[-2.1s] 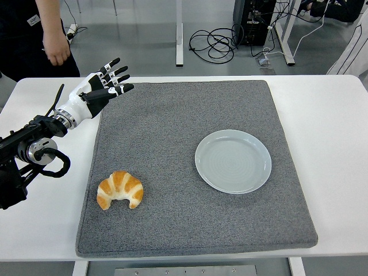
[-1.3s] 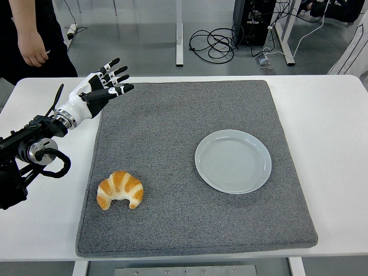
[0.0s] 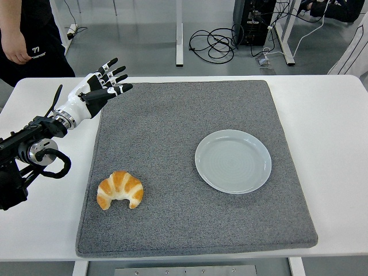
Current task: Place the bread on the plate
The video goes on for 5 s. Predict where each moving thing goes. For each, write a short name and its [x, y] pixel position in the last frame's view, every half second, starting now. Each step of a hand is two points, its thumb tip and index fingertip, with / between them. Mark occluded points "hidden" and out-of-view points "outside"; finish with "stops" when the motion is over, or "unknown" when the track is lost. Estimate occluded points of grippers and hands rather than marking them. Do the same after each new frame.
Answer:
robot hand: [132, 86]/[117, 59] [132, 86]/[118, 59] [132, 83]/[118, 53] [135, 91]/[127, 51] [135, 117]/[147, 66] [120, 148]/[151, 95] [100, 176]/[137, 127] [106, 197]/[138, 150] [115, 205]/[143, 160] [118, 205]/[143, 167] [114, 196]/[132, 174]
human hand: [30, 58]/[26, 62] [39, 59]/[35, 63] [49, 51]/[44, 56] [50, 52]/[43, 58] [48, 52]/[41, 58] [46, 52]/[40, 58] [47, 52]/[43, 57] stops

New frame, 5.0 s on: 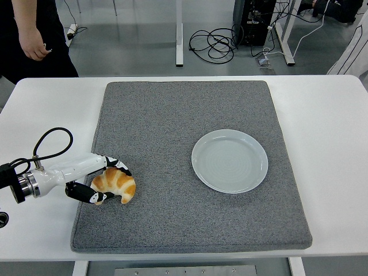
croissant: [113, 185] [111, 158] [122, 93] [187, 84] [238, 122] [228, 143] [224, 151] [224, 154] [224, 155] stops
robot hand: [113, 195]/[131, 175] [111, 168]/[128, 148] [122, 105]/[141, 83] [186, 95]/[206, 76] [235, 131]/[257, 116] [226, 152]/[246, 138] [223, 160]/[242, 146] [223, 163]/[243, 142] [222, 165]/[248, 131] [219, 147]/[241, 104] [207, 98]/[215, 50]

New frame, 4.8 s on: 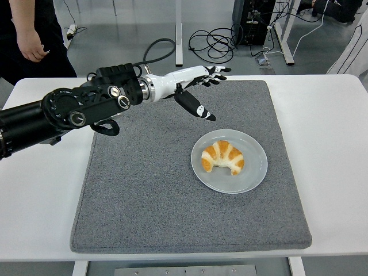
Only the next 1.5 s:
robot hand: [215, 119]/[231, 70] [195, 70]/[193, 23] [167, 46]/[154, 12] [147, 66]/[133, 43]

